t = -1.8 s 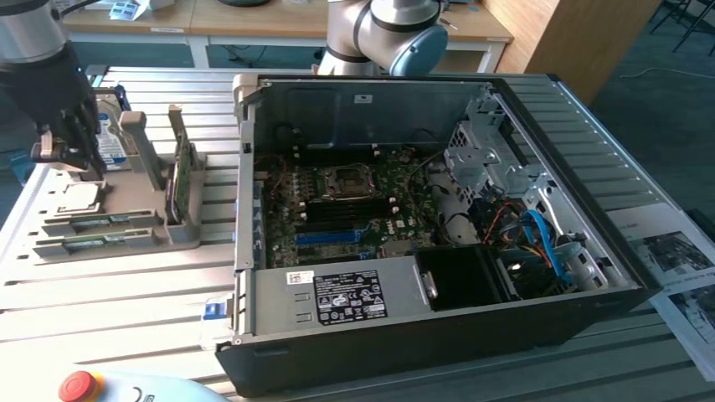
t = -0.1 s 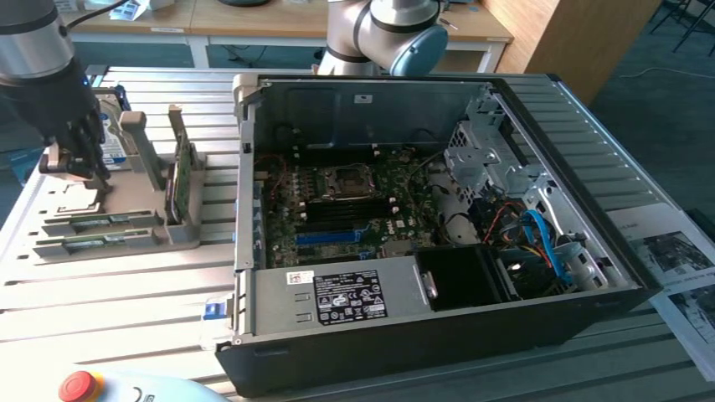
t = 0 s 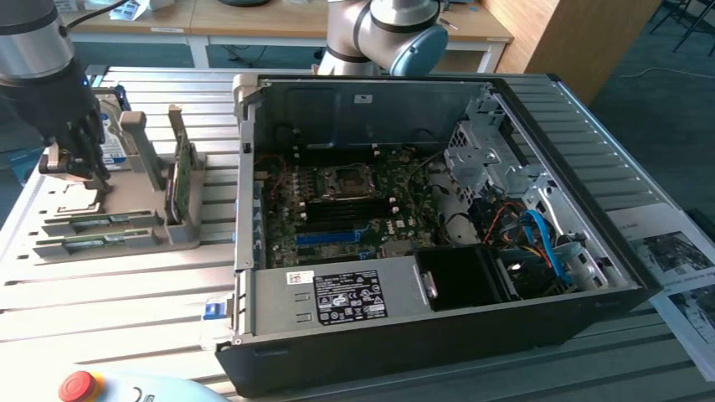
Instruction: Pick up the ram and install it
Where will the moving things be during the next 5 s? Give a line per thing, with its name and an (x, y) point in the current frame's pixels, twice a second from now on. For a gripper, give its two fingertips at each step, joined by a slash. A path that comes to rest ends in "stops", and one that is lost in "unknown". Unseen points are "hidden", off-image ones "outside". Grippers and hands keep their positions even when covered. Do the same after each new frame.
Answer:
gripper: (101, 181)/(98, 188) (100, 183)/(97, 191) (99, 186)/(96, 194) (98, 190)/(95, 198) (96, 193)/(94, 202) (95, 197)/(92, 205) (93, 201)/(91, 209) (92, 204)/(90, 212) stops

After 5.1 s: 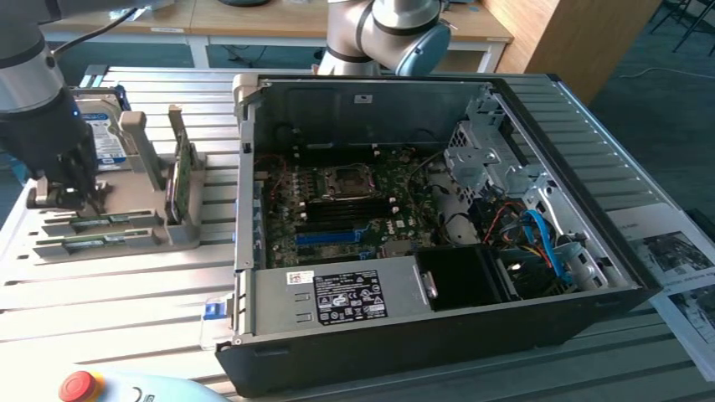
gripper: (95, 208)/(92, 217) (97, 212)/(95, 220) (99, 215)/(97, 223) (101, 218)/(99, 226) (102, 219)/(99, 228) (102, 220)/(99, 228) (101, 222)/(98, 231) (101, 223)/(98, 231) (102, 224)/(100, 233) (104, 228)/(102, 236) (105, 229)/(103, 238)

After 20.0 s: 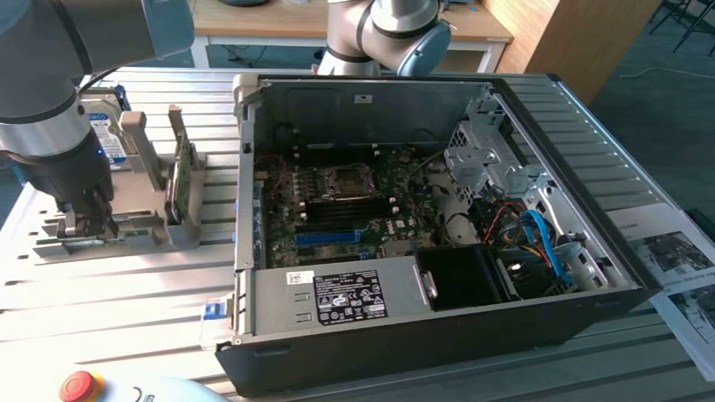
green RAM stick: (94, 240) (94, 240) (94, 240) (93, 238) (92, 237) (91, 235) (90, 233) (88, 232) (86, 229) (84, 226) (82, 223)
gripper: (110, 235)/(109, 236) (110, 235)/(109, 236) (109, 235)/(109, 236) (108, 233)/(108, 235) (107, 232)/(107, 233) (106, 230)/(106, 231) (104, 228)/(104, 229) (103, 226)/(103, 227) (102, 223)/(101, 224) (100, 221)/(99, 222) (98, 218)/(97, 219)

